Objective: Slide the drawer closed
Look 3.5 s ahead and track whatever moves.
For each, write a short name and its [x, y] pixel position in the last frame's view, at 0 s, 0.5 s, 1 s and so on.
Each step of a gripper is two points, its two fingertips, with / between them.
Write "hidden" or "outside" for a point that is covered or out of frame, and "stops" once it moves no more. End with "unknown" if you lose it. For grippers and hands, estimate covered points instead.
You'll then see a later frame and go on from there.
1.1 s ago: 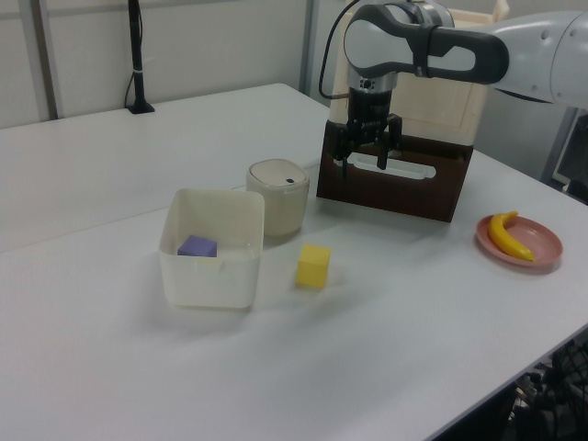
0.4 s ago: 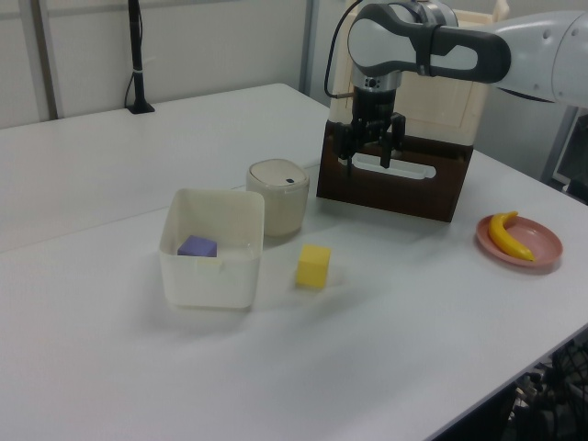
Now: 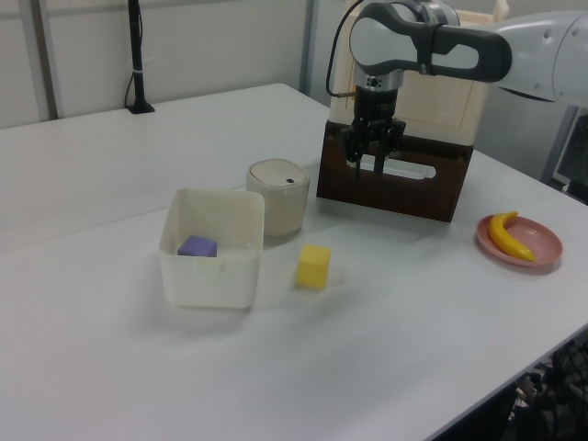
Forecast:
dark brown drawer with white label: [391, 168] [391, 168] [391, 168] [392, 165] [394, 159] stops
gripper: [378, 172]/[356, 177] [373, 170]/[372, 170] [370, 184]/[369, 184] [374, 184]/[373, 184] [381, 172]/[380, 172] [381, 167]/[380, 167] [386, 160]/[372, 164] [384, 158]/[353, 169]

